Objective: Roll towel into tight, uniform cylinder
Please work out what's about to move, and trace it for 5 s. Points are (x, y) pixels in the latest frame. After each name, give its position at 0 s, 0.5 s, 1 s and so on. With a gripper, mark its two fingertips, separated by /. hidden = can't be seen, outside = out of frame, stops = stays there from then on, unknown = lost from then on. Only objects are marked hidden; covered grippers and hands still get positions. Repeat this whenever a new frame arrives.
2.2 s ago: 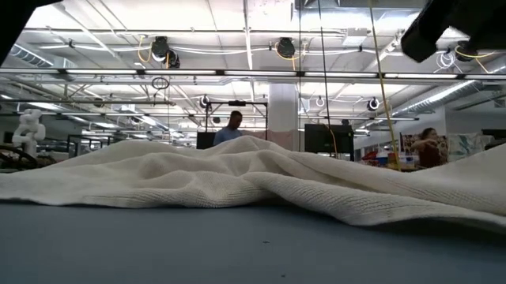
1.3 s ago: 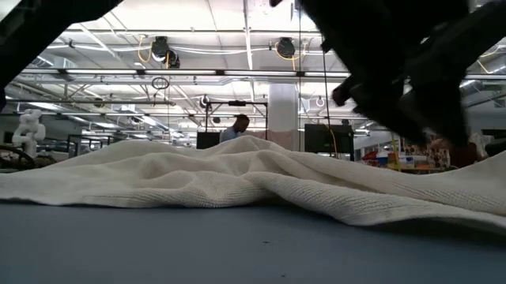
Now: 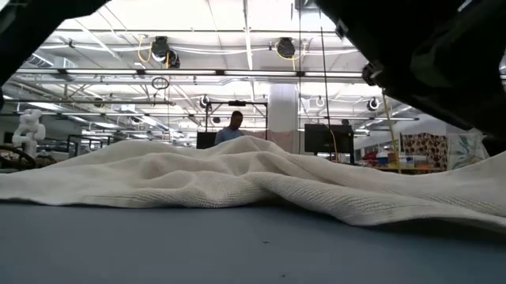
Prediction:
robot's left gripper: (470, 126)/outside outside outside outside outside outside outside (393, 31)/(408, 32) (424, 38)/(450, 28) (472, 44)/(502, 32) (372, 83)/(379, 75)
robot's right gripper: outside outside outside outside outside outside outside outside/(498, 201) outside/(501, 178) outside/(498, 115) (504, 140)/(489, 142)

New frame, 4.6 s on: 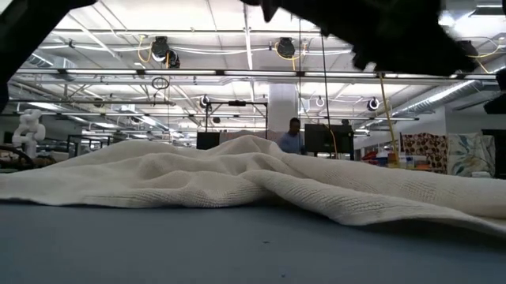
white towel: (267, 181) (267, 181) (267, 181) (267, 181) (267, 182) (267, 182) (255, 176) (244, 171) (225, 168) (225, 172) (225, 175)
robot's left gripper: (443, 76)/(464, 70) (359, 94)/(364, 87) (311, 125)/(313, 118) (355, 123)/(365, 116) (238, 107)/(243, 105) (156, 161)/(158, 158) (173, 131)/(174, 131) (152, 115)/(152, 114) (130, 123)/(130, 122) (125, 116)/(122, 107) (184, 75)/(187, 67)
robot's right gripper: outside/(490, 110) outside/(491, 152) (490, 220)/(485, 219) (494, 224)/(494, 224) (494, 224)/(493, 224) (472, 220)/(472, 219) (428, 212)/(428, 212) (427, 209)/(427, 209) (458, 206)/(457, 206) (471, 209)/(471, 209) (471, 208)/(470, 208)

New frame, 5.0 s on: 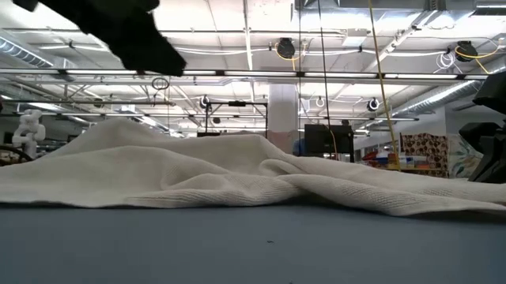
white towel: (225, 175) (227, 177) (221, 174) (217, 172) (217, 172) (217, 172) (217, 172) (217, 172) (220, 173) (225, 169) (223, 153)
robot's left gripper: (184, 75)/(187, 67) (172, 158)/(175, 160) (150, 131)/(150, 129) (149, 97)/(153, 87) (77, 131)/(77, 133) (69, 165)/(71, 166) (84, 163)/(84, 163) (115, 122)/(114, 120) (120, 167)/(98, 167) (142, 122)/(142, 122) (147, 39)/(147, 39)

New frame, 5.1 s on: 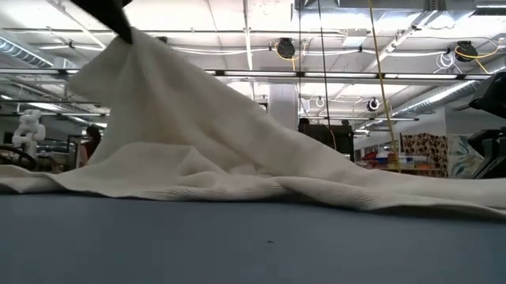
white towel: (223, 150) (237, 152) (235, 172) (241, 175) (241, 175) (235, 177) (233, 177) (233, 177) (233, 177) (207, 169) (198, 166)
robot's left gripper: (134, 42)/(133, 42) (140, 66)/(140, 66) (157, 94)/(156, 95) (144, 99)/(140, 106) (125, 146)/(117, 147) (37, 199)/(1, 203) (47, 119)/(32, 112) outside outside (33, 63)/(32, 63) (1, 32)/outside
robot's right gripper: (466, 203)/(466, 203) (466, 204)/(466, 203) (466, 203)/(465, 203) (468, 205)/(468, 205) (474, 205)/(473, 205) (497, 212)/(496, 211) (497, 212)/(496, 211) (497, 211)/(496, 211) (496, 211)/(495, 211) (493, 209)/(492, 209) (503, 217)/(502, 216)

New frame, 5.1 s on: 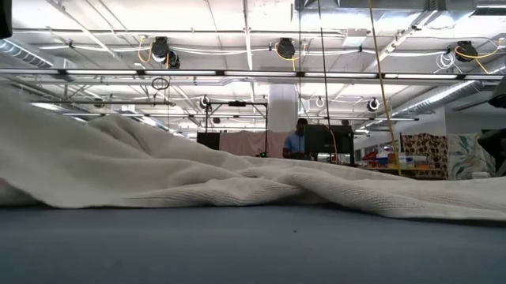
white towel: (210, 171) (229, 177) (229, 177) (230, 177) (231, 177) (240, 177) (261, 177) (263, 180) (263, 180) (241, 181) (245, 182)
robot's left gripper: (1, 35)/outside (44, 54)/(29, 57) (82, 119)/(82, 131) (102, 118)/(103, 128) (78, 102)/(73, 111) (131, 134)/(129, 141) (193, 117)/(193, 118) (162, 111)/(160, 122) (132, 164)/(134, 168) (60, 165)/(60, 165) (34, 160)/(30, 158)
robot's right gripper: (504, 218)/(504, 218) (504, 218)/(504, 217) (501, 214)/(500, 214) (500, 213)/(499, 213) (500, 213)/(499, 213) (500, 213)/(499, 213) (498, 212)/(498, 212) (500, 212)/(499, 212) (499, 211)/(498, 211) (504, 213)/(504, 213) outside

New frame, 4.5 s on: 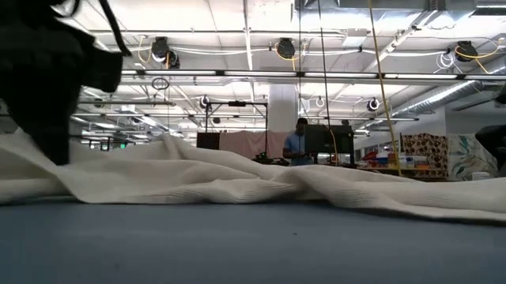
white towel: (241, 181) (245, 182) (249, 183) (253, 185) (261, 183) stops
robot's left gripper: (60, 165)/(60, 165) (34, 160)/(30, 158) (104, 150)/(112, 155) (126, 154)/(127, 154) (118, 126)/(119, 127) (113, 120)/(116, 132) (171, 111)/(178, 116) (174, 160)/(187, 167) (171, 178)/(182, 185) (171, 169)/(172, 170) (163, 174)/(170, 178)
robot's right gripper: (504, 213)/(504, 213) outside outside outside outside outside outside outside outside stops

